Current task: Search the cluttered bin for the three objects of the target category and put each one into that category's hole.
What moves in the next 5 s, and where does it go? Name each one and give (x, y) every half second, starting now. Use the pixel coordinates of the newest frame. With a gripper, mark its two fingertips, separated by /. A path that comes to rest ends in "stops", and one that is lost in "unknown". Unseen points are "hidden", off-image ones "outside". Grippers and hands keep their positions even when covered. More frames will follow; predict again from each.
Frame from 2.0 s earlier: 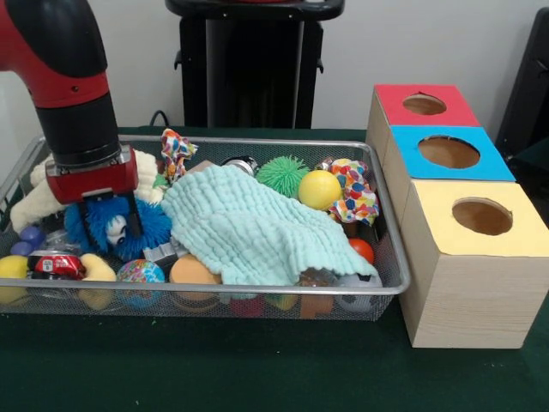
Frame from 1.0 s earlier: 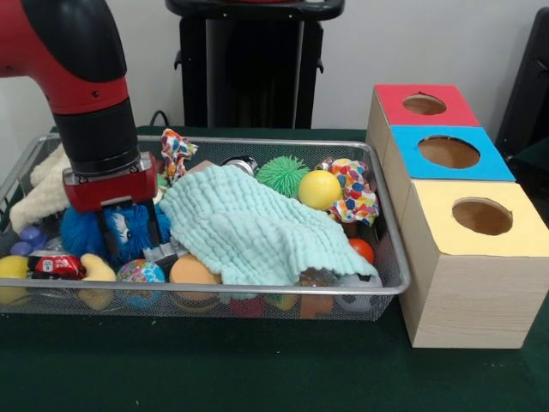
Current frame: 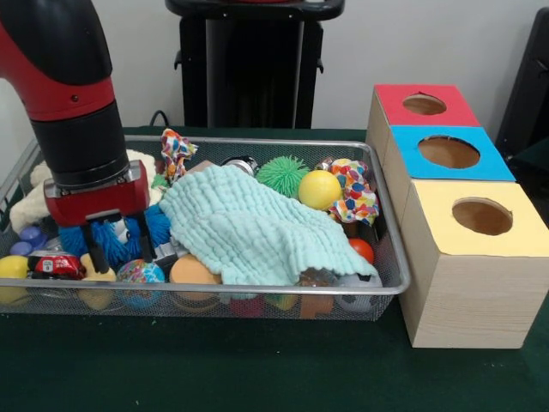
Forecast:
gripper: (140, 265)/(106, 274) (138, 269)/(102, 279) (147, 272)/(110, 282) (149, 271)/(111, 281) (151, 265)/(113, 276) (154, 269)/(117, 281) (165, 272)/(130, 284) (165, 269)/(130, 282) (157, 256)/(117, 268) (145, 247)/(105, 257) (136, 243)/(94, 253)

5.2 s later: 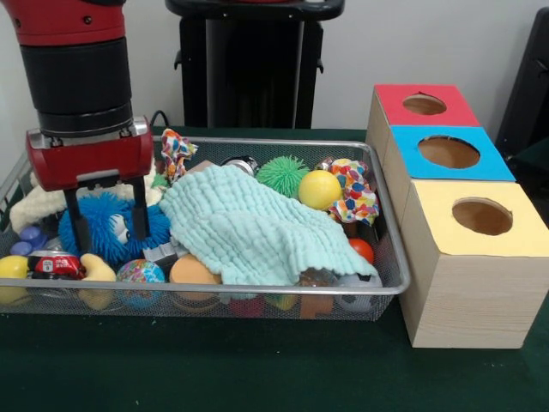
gripper: (131, 243)/(89, 253) (115, 242)/(72, 250) (95, 239)/(51, 247) (92, 244)/(50, 253) (117, 268)/(78, 278) (132, 291)/(94, 301) (143, 312)/(104, 323) (136, 309)/(97, 320) (120, 278)/(81, 288) (97, 239)/(57, 247) (104, 228)/(66, 237)

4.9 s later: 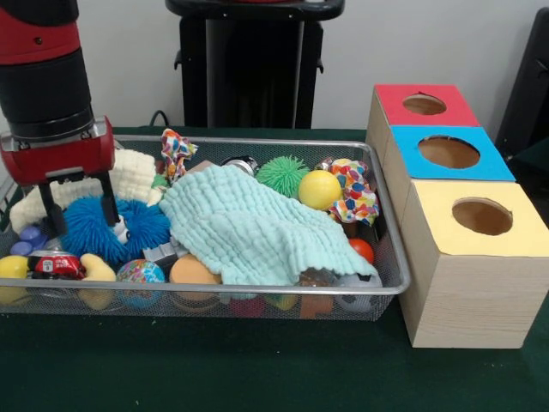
gripper: (100, 230)/(62, 239) (112, 225)/(75, 234) (121, 233)/(87, 242) (133, 252)/(99, 261) (125, 266)/(92, 275) (123, 266)/(90, 275) stops

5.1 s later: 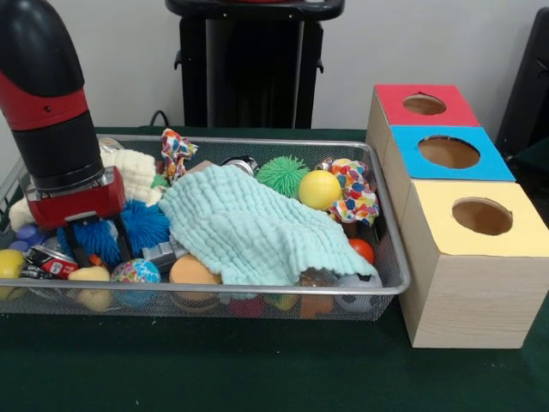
gripper: (120, 265)/(87, 274) (120, 265)/(87, 274) (119, 265)/(87, 274) (119, 265)/(87, 274) (119, 265)/(87, 274) (120, 264)/(87, 272) (122, 256)/(88, 264) (102, 223)/(68, 230) (67, 189)/(30, 195) (101, 224)/(67, 231) (131, 250)/(100, 258)

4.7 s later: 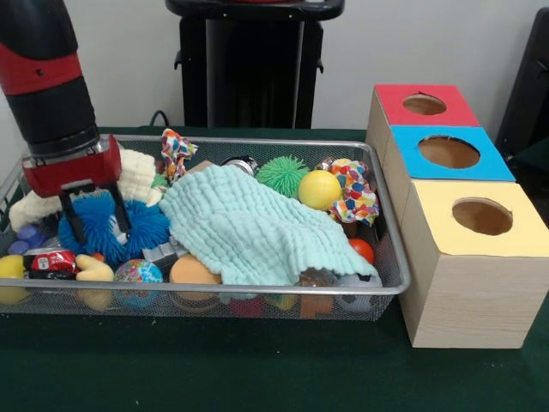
gripper: (116, 234)/(84, 242) (131, 255)/(100, 263) (131, 259)/(101, 267) (118, 245)/(87, 253) (100, 225)/(69, 232) (99, 229)/(68, 236) (116, 235)/(84, 242) (138, 254)/(105, 262) (132, 266)/(99, 274) (127, 268)/(94, 276) (124, 269)/(92, 277)

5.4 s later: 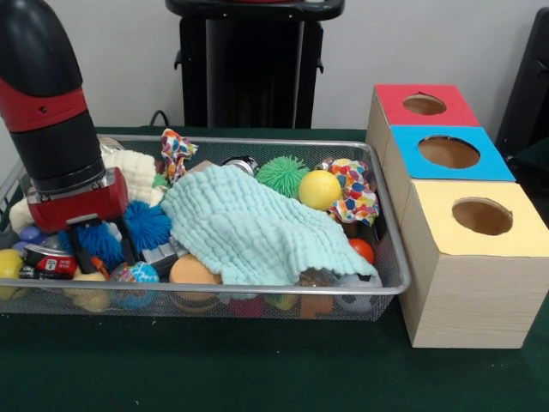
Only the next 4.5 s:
gripper: (124, 268)/(92, 277) (124, 267)/(91, 277) (124, 267)/(92, 277) (123, 264)/(92, 275) (120, 256)/(88, 267) (116, 248)/(84, 259) (115, 253)/(84, 263) (114, 258)/(83, 268) stops

